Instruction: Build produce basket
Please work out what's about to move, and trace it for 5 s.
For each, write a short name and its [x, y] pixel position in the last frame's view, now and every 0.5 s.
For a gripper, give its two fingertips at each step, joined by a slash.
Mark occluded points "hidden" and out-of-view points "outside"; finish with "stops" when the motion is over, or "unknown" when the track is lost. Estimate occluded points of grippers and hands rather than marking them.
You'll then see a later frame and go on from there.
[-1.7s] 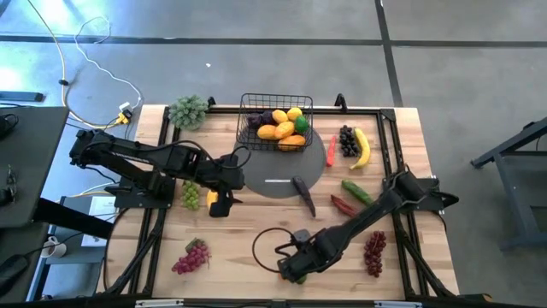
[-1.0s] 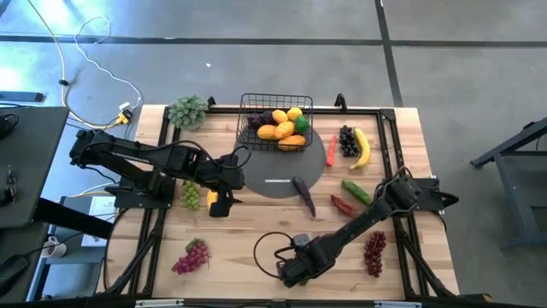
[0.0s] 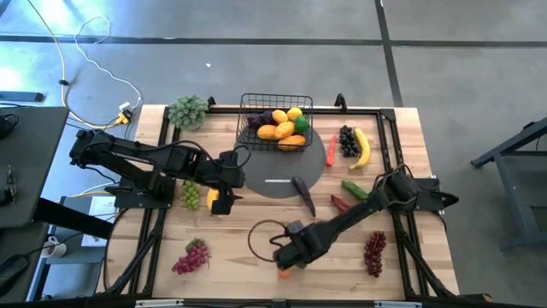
dark green avocado: [301, 260] [298, 210] [295, 160] [292, 120] [291, 117] [289, 115] stops
robot's left gripper: [245, 181]/[243, 197] [244, 170]/[244, 186] [244, 165]/[245, 181] [245, 156]/[250, 171] [251, 145]/[257, 159] [251, 145]/[257, 159] [250, 146]/[257, 161] [252, 157]/[256, 173] [237, 175]/[238, 192] [230, 184]/[231, 201] [223, 184]/[225, 200]
robot's right gripper: [293, 255]/[300, 253] [290, 206]/[297, 203] [293, 152]/[298, 149] [293, 115]/[298, 111] [284, 103]/[288, 98] [284, 113]/[288, 106] [287, 113]/[294, 105] [289, 117]/[297, 109] [288, 144]/[297, 136] [307, 160]/[318, 152] [321, 166]/[331, 156]

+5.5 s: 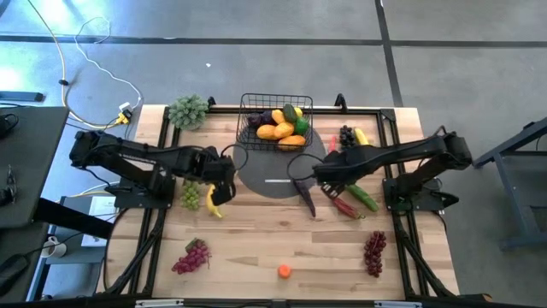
dark red chili pepper: [345, 207] [345, 207] [345, 207] [345, 208] [337, 205] [323, 193] [295, 154] [278, 118] [271, 121] [264, 124] [260, 133]
robot's left gripper: [223, 171]/[228, 186] [228, 162]/[233, 176] [227, 157]/[233, 171] [226, 154]/[233, 168] [229, 154]/[236, 167] [230, 156]/[237, 170] [230, 157]/[238, 169] [229, 156]/[238, 167] [221, 158]/[232, 168] [216, 166]/[227, 175] [216, 167]/[227, 177]
robot's right gripper: [337, 182]/[346, 173] [337, 200]/[346, 192] [338, 207]/[346, 200] [341, 213]/[349, 207] [338, 209]/[341, 208] [319, 195]/[322, 193] [293, 158]/[295, 156] [277, 123]/[278, 120] [263, 123]/[264, 120] [260, 127]/[261, 124] [260, 132]/[264, 126]

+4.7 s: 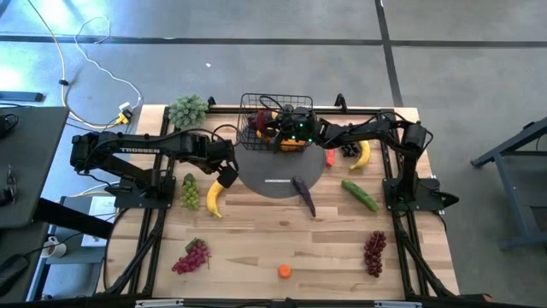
dark red chili pepper: [262, 125] [259, 139] stops
yellow banana: [216, 191] [216, 191] [216, 191] [216, 191] [216, 190] [216, 190] [221, 187] [235, 178] [247, 153] [248, 119] [252, 111]
robot's left gripper: [216, 166]/[227, 175] [217, 170]/[227, 179] [214, 173]/[223, 183] [212, 179]/[222, 188] [210, 182]/[220, 190] [212, 184]/[220, 190] [219, 184]/[223, 187] [236, 175]/[239, 179] [247, 148]/[250, 153] [245, 107]/[249, 111] [253, 106]/[257, 111]
robot's right gripper: [260, 129]/[262, 126] [259, 132]/[264, 125] [259, 129]/[264, 122] [260, 124]/[265, 117] [259, 122]/[264, 114] [259, 122]/[264, 114] [263, 117]/[269, 110] [274, 109]/[280, 102] [276, 109]/[282, 102] [282, 99]/[290, 94] [287, 97]/[296, 93]

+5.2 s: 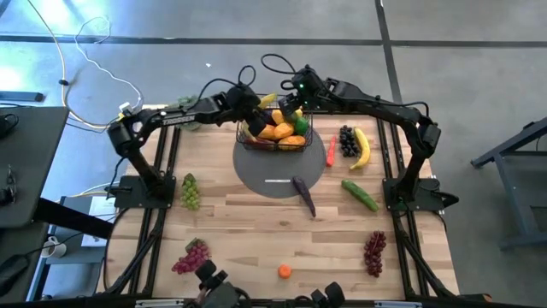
yellow banana: [255, 114] [254, 118] [253, 123] stops
green cucumber: [360, 195] [360, 195] [360, 195] [360, 195] [360, 195] [360, 195] [360, 195] [360, 195] [360, 195] [357, 196] [339, 191]
robot's left gripper: [254, 108]/[258, 113] [253, 112]/[257, 117] [251, 110]/[257, 118] [250, 101]/[256, 110] [244, 100]/[250, 109] [243, 122]/[247, 130] [245, 129]/[251, 137] [245, 151]/[250, 161] [242, 168]/[247, 178] [234, 176]/[240, 186] [226, 180]/[232, 190]
robot's right gripper: [288, 99]/[297, 95] [294, 106]/[304, 102] [309, 104]/[319, 101] [323, 111]/[333, 109] [333, 142]/[343, 138] [342, 171]/[352, 168] [351, 189]/[361, 185] [358, 196]/[367, 191] [356, 198]/[364, 193] [358, 199]/[362, 197] [337, 196]/[340, 194]

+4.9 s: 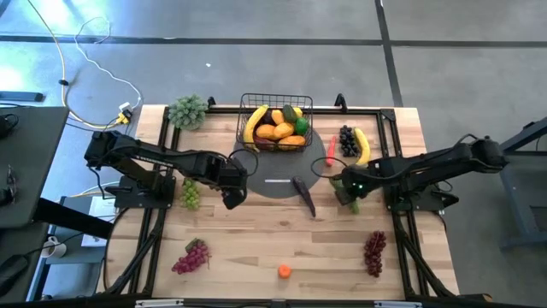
green cucumber: [345, 194] [320, 170] [313, 138] [308, 124] [291, 122] [275, 121] [265, 122] [265, 124] stops
robot's left gripper: [228, 179]/[233, 189] [223, 179]/[228, 186] [216, 165]/[222, 171] [207, 160]/[215, 166] [200, 158]/[209, 166] [200, 158]/[208, 166] [200, 158]/[209, 166] [200, 158]/[209, 166] [195, 160]/[204, 168] [184, 172]/[196, 176] [180, 183]/[193, 183]
robot's right gripper: [344, 198]/[347, 197] [315, 175]/[317, 174] [311, 141]/[312, 139] [305, 120]/[307, 118] [275, 111]/[278, 109] [260, 121]/[263, 119] [264, 125]/[267, 125] [264, 124]/[272, 123] [267, 114]/[275, 113] [276, 107]/[283, 104] [283, 112]/[290, 107]

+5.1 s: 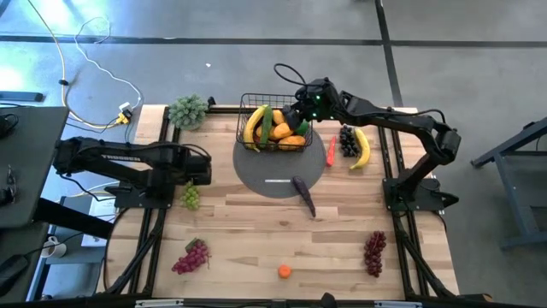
green grape bunch: [190, 193] [190, 193] [191, 195] [207, 173] [222, 152] [237, 130] [256, 122] [273, 116] [278, 119] [280, 123] [282, 127]
robot's left gripper: [181, 183]/[194, 183] [183, 188]/[196, 188] [187, 193]/[199, 195] [194, 193]/[199, 194] [219, 173]/[222, 173] [242, 135]/[244, 136] [264, 111]/[266, 112] [279, 120]/[281, 122] [281, 119]/[283, 121] [283, 125]/[287, 133] [282, 124]/[289, 134]
robot's right gripper: [283, 113]/[290, 108] [283, 117]/[290, 111] [284, 118]/[290, 112] [286, 116]/[292, 110] [294, 106]/[302, 101] [295, 106]/[303, 103] [300, 100]/[309, 98] [303, 102]/[312, 100] [303, 104]/[312, 102] stops

